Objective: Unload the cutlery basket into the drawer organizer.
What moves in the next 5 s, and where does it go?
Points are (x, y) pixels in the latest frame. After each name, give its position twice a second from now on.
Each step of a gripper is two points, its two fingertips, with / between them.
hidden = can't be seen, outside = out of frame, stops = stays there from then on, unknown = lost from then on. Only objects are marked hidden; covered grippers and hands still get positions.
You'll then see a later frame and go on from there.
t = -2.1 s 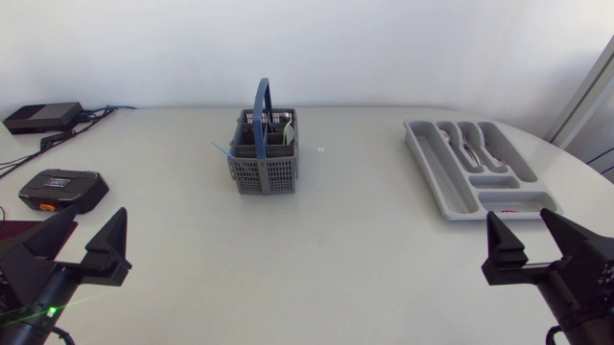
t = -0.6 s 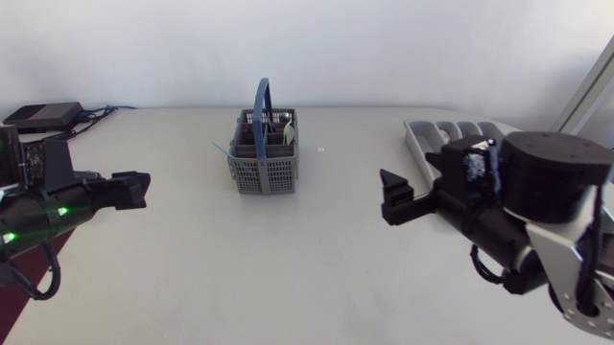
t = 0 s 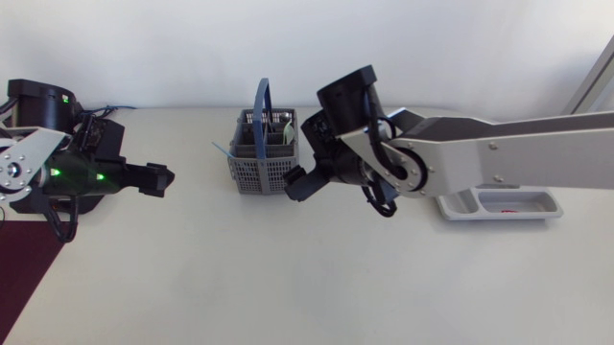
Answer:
gray cutlery basket with blue handle: (265, 151) (264, 152) (259, 153) (297, 166) (342, 208) (342, 204) (342, 204) (322, 204) (302, 204) (294, 196) (296, 196)
light green plastic spoon: (287, 139) hidden hidden hidden (336, 215) (336, 211) (336, 211) (314, 211) (292, 211) (286, 202) (287, 202)
white plastic spoon: (290, 141) hidden hidden hidden (344, 217) (342, 214) (342, 214) (317, 213) (292, 213) (290, 206) (292, 206)
small metal spoon: (284, 126) hidden hidden hidden hidden hidden (371, 204) (354, 208) (336, 213) (328, 202) (329, 201)
robot's left gripper: (140, 172)/(178, 179) (153, 159)/(188, 167) (159, 162)/(193, 171) (163, 162)/(197, 172) (181, 166)/(214, 179) (210, 175)/(242, 196) (246, 187)/(273, 210) (263, 208)/(274, 217) (239, 198)/(245, 201) (231, 205)/(237, 209) (222, 193)/(232, 200)
robot's right gripper: (292, 177)/(328, 153) (251, 163)/(278, 144) (244, 144)/(252, 139) (255, 161)/(258, 159) (278, 193)/(287, 185) (326, 209)/(355, 180) (436, 175)/(445, 171) (398, 201)/(400, 200) (360, 219)/(361, 218) (352, 201)/(354, 201) (367, 194)/(378, 187)

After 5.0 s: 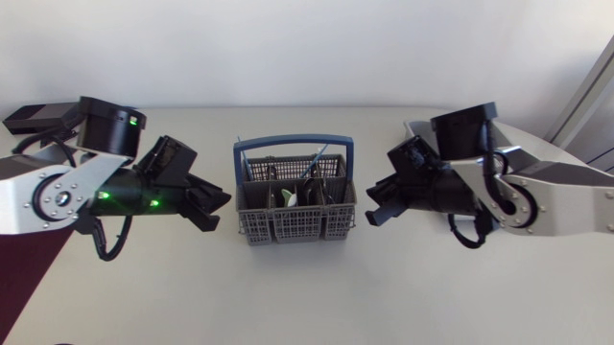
light green plastic spoon: (287, 202) (287, 202) (287, 202) (287, 202) (287, 202) (286, 201) (281, 191) (281, 158) (320, 153) (354, 173) (372, 192)
robot's left gripper: (222, 193)/(232, 200) (233, 178)/(253, 206) (269, 166)/(274, 206) (286, 168)/(279, 201) (289, 184)/(284, 198) (288, 190)/(287, 193) (283, 172)/(283, 172) (267, 132)/(267, 133) (308, 142)/(308, 142) (348, 156)/(348, 157) (355, 173)/(355, 173)
robot's right gripper: (367, 194)/(378, 187) (375, 218)/(402, 194) (366, 236)/(391, 206) (366, 248)/(390, 216) (365, 248)/(388, 216) (365, 248)/(388, 216) (365, 248)/(389, 215) (371, 244)/(396, 209) (379, 233)/(411, 196) (357, 217)/(390, 183) (353, 192)/(371, 175)

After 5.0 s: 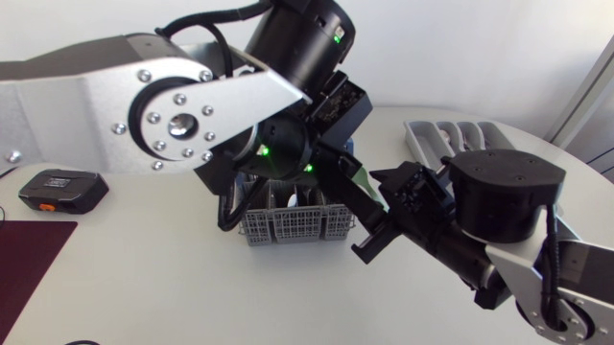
light green plastic spoon: (372, 192) (371, 188) (369, 190) (378, 198) (436, 204) (479, 201) (507, 201) (515, 202) (508, 207) stops
robot's left gripper: (355, 173)/(355, 173) (355, 169)/(356, 170) (352, 169)/(357, 174) (320, 113)/(362, 139) (286, 117)/(326, 148) (282, 140)/(318, 174) (279, 152)/(314, 187) (278, 153)/(311, 188) (276, 157)/(309, 194) (273, 158)/(304, 195) (281, 161)/(311, 190)
robot's right gripper: (353, 192)/(371, 175) (359, 184)/(362, 181) (356, 187)/(358, 185) (362, 202)/(364, 200) (422, 213)/(423, 211) (464, 208)/(464, 206) (494, 208)/(494, 206) (505, 211)/(505, 209) (509, 207)/(507, 195) (506, 185)/(509, 169) (450, 231)/(455, 213)

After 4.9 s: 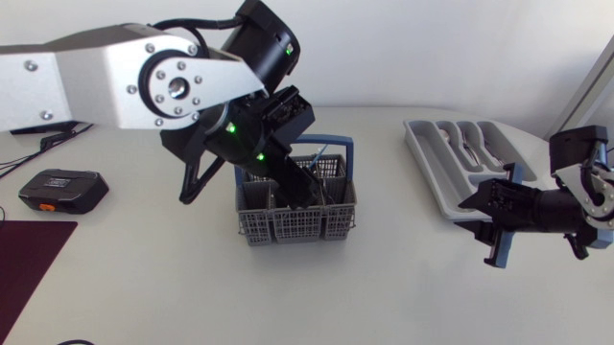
white plastic spoon: hidden hidden hidden (292, 206) (292, 192) (297, 163) (337, 214) (366, 272) (366, 292) (378, 280) (390, 268)
robot's left gripper: (281, 161)/(310, 193) (276, 178)/(301, 199) (280, 193)/(297, 207) (287, 199)/(291, 202) (291, 181)/(291, 181) (294, 162)/(294, 162) (332, 223)/(332, 223) (356, 282)/(356, 282) (356, 303)/(356, 303) (349, 308)/(349, 309) (343, 219)/(353, 271)
robot's right gripper: (454, 226)/(459, 209) (439, 248)/(446, 228) (435, 254)/(442, 234) (434, 260)/(441, 240) (433, 259)/(441, 238) (431, 259)/(439, 236) (401, 266)/(409, 240) (374, 281)/(379, 252) (361, 300)/(362, 284) (360, 307)/(360, 305) (389, 277)/(389, 277)

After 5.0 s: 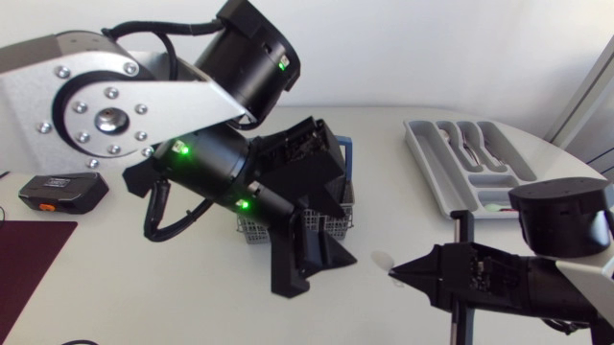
white plastic spoon: (390, 268) (446, 236) (503, 203) (522, 194) (512, 200) stops
robot's left gripper: (343, 219)/(353, 271) (321, 181)/(342, 223) (319, 175)/(343, 212) (314, 175)/(339, 210) (313, 177)/(339, 211) (315, 175)/(341, 209) (311, 169)/(337, 203) (310, 171)/(335, 195) (316, 180)/(330, 195) (322, 179)/(328, 186) (326, 183)/(327, 183)
robot's right gripper: (389, 277)/(389, 277) (469, 238)/(469, 238) (517, 200)/(517, 200) (514, 193)/(514, 193) (505, 206)/(505, 206) (515, 207)/(521, 189) (534, 193)/(556, 164) (495, 210)/(520, 182) (468, 228)/(491, 199) (466, 229)/(489, 200) (464, 233)/(488, 205)

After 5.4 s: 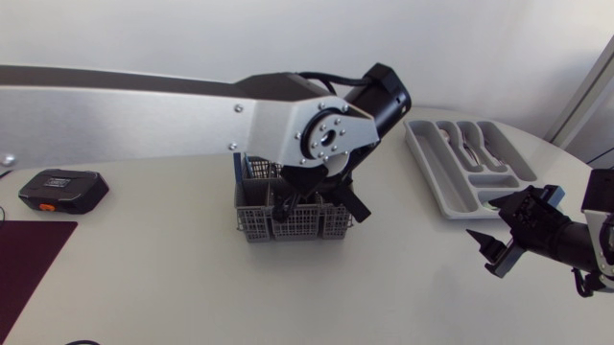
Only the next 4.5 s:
small metal spoon: hidden (344, 161) (355, 173) (370, 168) (385, 175) (387, 176) (391, 179) (424, 188) (480, 196) (508, 201)
robot's left gripper: (327, 181)/(327, 181) (332, 127)/(332, 127) (344, 142)/(344, 142) (360, 134)/(360, 134) (370, 141)/(370, 141) (368, 143)/(368, 143) (355, 137)/(373, 144) (299, 84)/(327, 89) (300, 149)/(322, 165) (305, 168)/(323, 187)
robot's right gripper: (464, 234)/(488, 205) (456, 236)/(481, 204) (420, 219)/(448, 185) (379, 195)/(407, 168) (373, 168)/(388, 156) (375, 163)/(379, 160) (373, 170)/(373, 170) (412, 188)/(412, 188) (467, 202)/(467, 202) (499, 204)/(499, 204)

